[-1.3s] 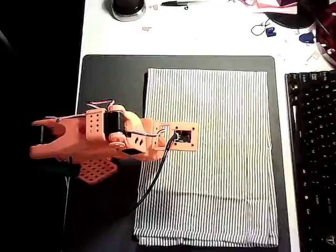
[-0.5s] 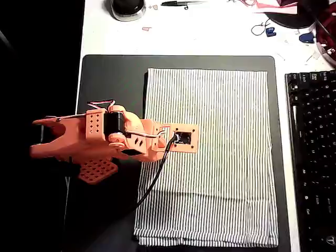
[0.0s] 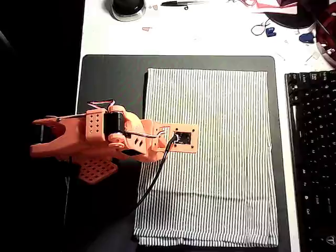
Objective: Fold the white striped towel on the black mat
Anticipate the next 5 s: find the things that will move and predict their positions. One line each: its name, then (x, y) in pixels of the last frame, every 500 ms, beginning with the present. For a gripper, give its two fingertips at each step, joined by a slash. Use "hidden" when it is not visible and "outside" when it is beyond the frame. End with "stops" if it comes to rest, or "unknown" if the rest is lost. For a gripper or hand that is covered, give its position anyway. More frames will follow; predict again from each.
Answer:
white striped towel: (207, 159) (207, 159) (207, 159) (207, 159) (207, 159) (207, 159) (207, 146) (207, 133) (207, 117) (209, 134) (211, 156)
orange robot gripper: (149, 148)/(150, 141) (158, 126)/(158, 117) (166, 105)/(167, 94) (176, 86)/(176, 73) (192, 83)/(192, 67) (208, 79)/(208, 61) (204, 66)/(204, 53) (200, 53)/(200, 44) (196, 39)/(196, 34) (206, 91)/(206, 86) (217, 165)/(218, 160)

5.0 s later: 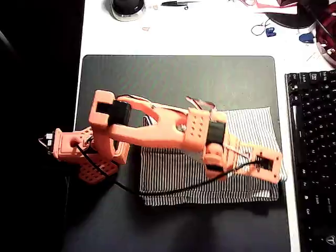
white striped towel: (211, 156) (208, 159) (205, 162) (203, 165) (203, 165) (203, 165) (216, 159) (224, 154) stops
orange robot gripper: (217, 165)/(218, 160) (208, 175)/(209, 169) (198, 184)/(199, 179) (191, 194)/(192, 188) (194, 204)/(196, 194) (197, 214)/(201, 200) (221, 196)/(222, 186) (223, 187)/(227, 176) (182, 176)/(193, 166) (152, 167)/(169, 159) (149, 165)/(166, 157)

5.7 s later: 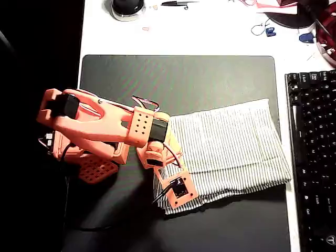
white striped towel: (218, 155) (206, 162) (207, 165) (206, 165) (206, 165) (207, 165) (203, 170) (198, 176) (193, 189) (210, 190) (218, 195)
orange robot gripper: (151, 164)/(157, 161) (148, 163)/(153, 160) (159, 174)/(168, 169) (137, 180)/(152, 171) (133, 186)/(147, 177) (139, 187)/(147, 182) (142, 184)/(148, 180) (144, 181)/(149, 177) (140, 189)/(146, 185) (185, 184)/(191, 180) (223, 192)/(228, 187)

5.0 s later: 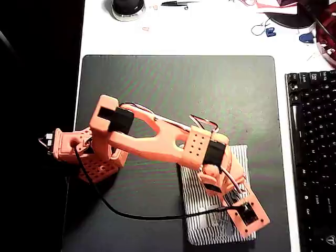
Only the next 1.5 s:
orange robot gripper: (223, 192)/(228, 187) (242, 202)/(249, 194) (235, 183)/(241, 173) (228, 165)/(233, 152)

